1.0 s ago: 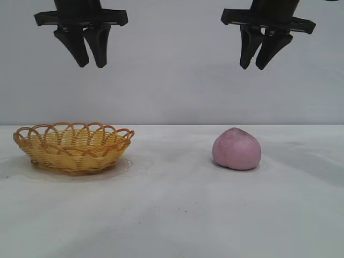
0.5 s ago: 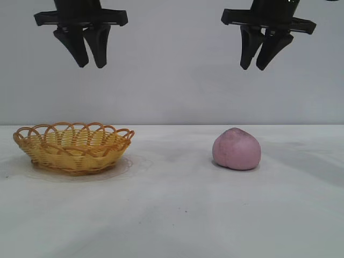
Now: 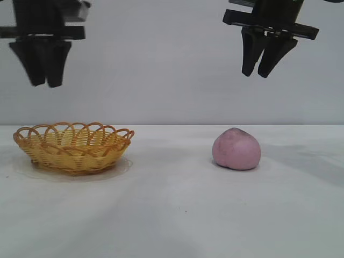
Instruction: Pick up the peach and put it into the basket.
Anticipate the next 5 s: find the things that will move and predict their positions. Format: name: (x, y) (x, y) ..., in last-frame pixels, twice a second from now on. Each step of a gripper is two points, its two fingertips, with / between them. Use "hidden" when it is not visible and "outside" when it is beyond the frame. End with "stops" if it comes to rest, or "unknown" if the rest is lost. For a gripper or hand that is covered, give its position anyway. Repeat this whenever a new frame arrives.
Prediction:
yellow wicker basket: (74, 149) (74, 149) (74, 144) (109, 152) (119, 163) stops
left gripper: (38, 84)/(55, 86) (27, 132)/(45, 134) (19, 134)/(33, 136) (40, 152)/(54, 150) (48, 161)/(71, 149) (6, 162)/(58, 144) (13, 116)/(62, 100) outside outside outside outside
right gripper: (247, 75)/(263, 77) (245, 75)/(262, 77) (245, 75)/(262, 77) (245, 75)/(262, 77) (245, 75)/(262, 77) (245, 75)/(261, 77) (244, 75)/(261, 77) (244, 75)/(261, 77) (243, 75)/(260, 77) (243, 76)/(260, 78) (243, 85)/(260, 89)

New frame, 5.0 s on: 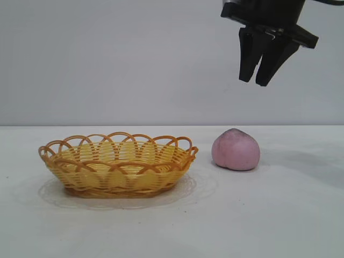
pink peach: (236, 149) (238, 151) (185, 95) (147, 133) (135, 149) (129, 152) stops
right gripper: (244, 81)/(261, 85) (229, 134)/(246, 135) (188, 82)/(192, 82) (146, 123)/(151, 123) (119, 134)/(148, 137) (215, 68)/(240, 70) (307, 81)/(331, 82) outside outside outside outside

